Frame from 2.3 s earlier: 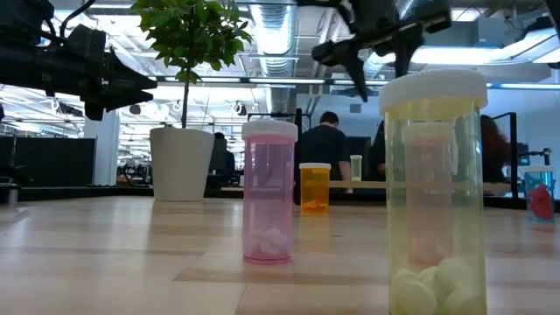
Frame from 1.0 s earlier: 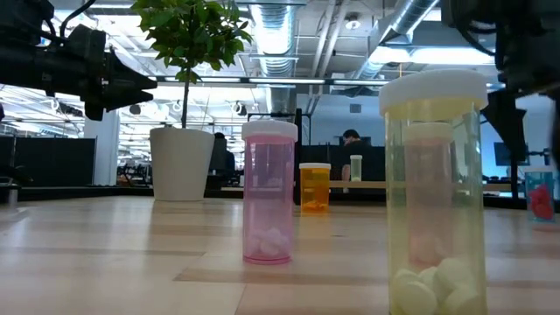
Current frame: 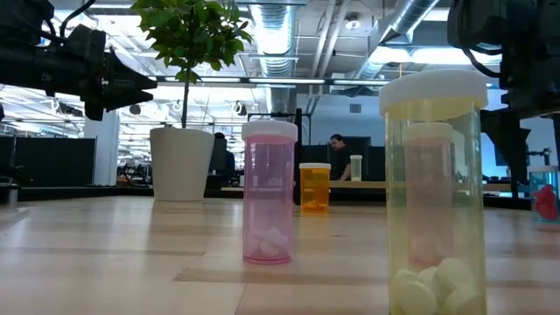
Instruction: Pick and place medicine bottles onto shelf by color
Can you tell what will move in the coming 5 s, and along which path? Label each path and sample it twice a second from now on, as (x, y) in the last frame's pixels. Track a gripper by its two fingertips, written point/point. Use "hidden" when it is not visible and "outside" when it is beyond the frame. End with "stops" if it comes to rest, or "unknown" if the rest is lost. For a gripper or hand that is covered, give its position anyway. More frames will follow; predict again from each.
blue bottle with red pills: (543, 194) (531, 193) (495, 185) hidden hidden hidden hidden hidden hidden hidden hidden
robot's right gripper: (530, 197)/outside (521, 197)/(552, 199) (487, 188)/(511, 189) (458, 158)/(476, 157) (463, 159)/(479, 158) (465, 169)/(482, 169) (441, 159)/(455, 158) (427, 157)/(442, 157) (413, 166)/(428, 165) (400, 170)/(415, 170) (400, 171)/(417, 170)

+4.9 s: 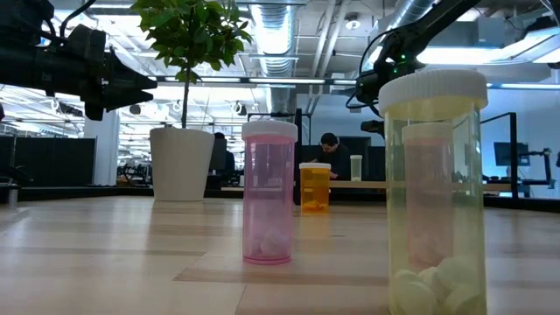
robot's right gripper: (401, 171)/(417, 170) (398, 166)/(421, 166) (395, 124)/(419, 126) (415, 111)/(444, 108) (449, 114)/(486, 108) outside outside outside outside outside outside

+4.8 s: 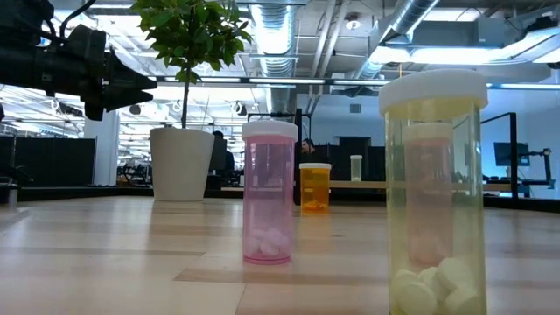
robot's right gripper: outside outside outside outside outside (529, 134)/outside (443, 150)/(464, 151) (430, 164)/(445, 164) (427, 169)/(441, 170) (422, 176)/(435, 177) (421, 176)/(438, 178)

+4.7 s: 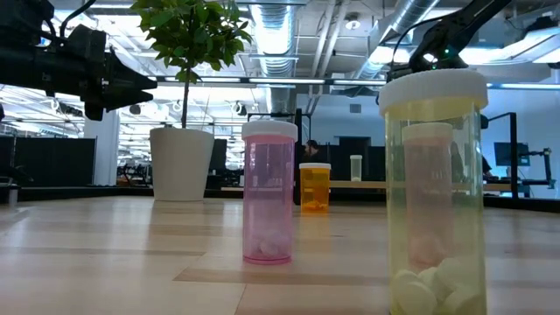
robot's right gripper: (423, 176)/(436, 177) (417, 173)/(440, 174) (426, 132)/(456, 129) (457, 110)/(500, 107) outside outside outside outside outside outside (516, 141)/(549, 139)

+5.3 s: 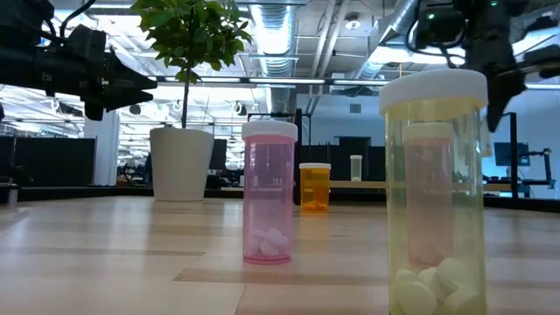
robot's right gripper: (473, 144)/(494, 142) (470, 146)/(485, 145) (456, 160)/(469, 159) (449, 175)/(463, 174) (447, 177)/(461, 176) (446, 177)/(466, 177) (457, 168)/(478, 167) (468, 162)/(486, 163) (464, 171)/(480, 173) (460, 170)/(475, 172) (455, 170)/(479, 173)

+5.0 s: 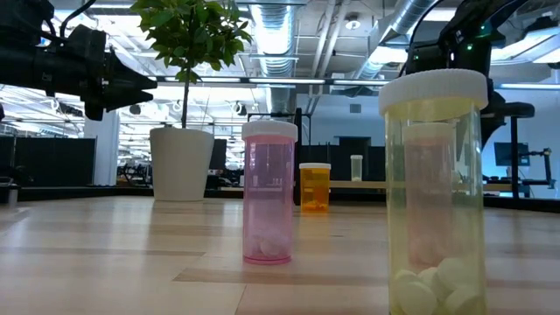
robot's right gripper: (455, 170)/(479, 173) (454, 168)/(485, 173) (456, 178)/(489, 182) (456, 183)/(489, 186) (457, 185)/(489, 189) (461, 185)/(484, 188) (461, 193)/(476, 195) (456, 185)/(472, 187) (428, 155)/(442, 158) (402, 163)/(419, 168) (421, 197)/(449, 204)

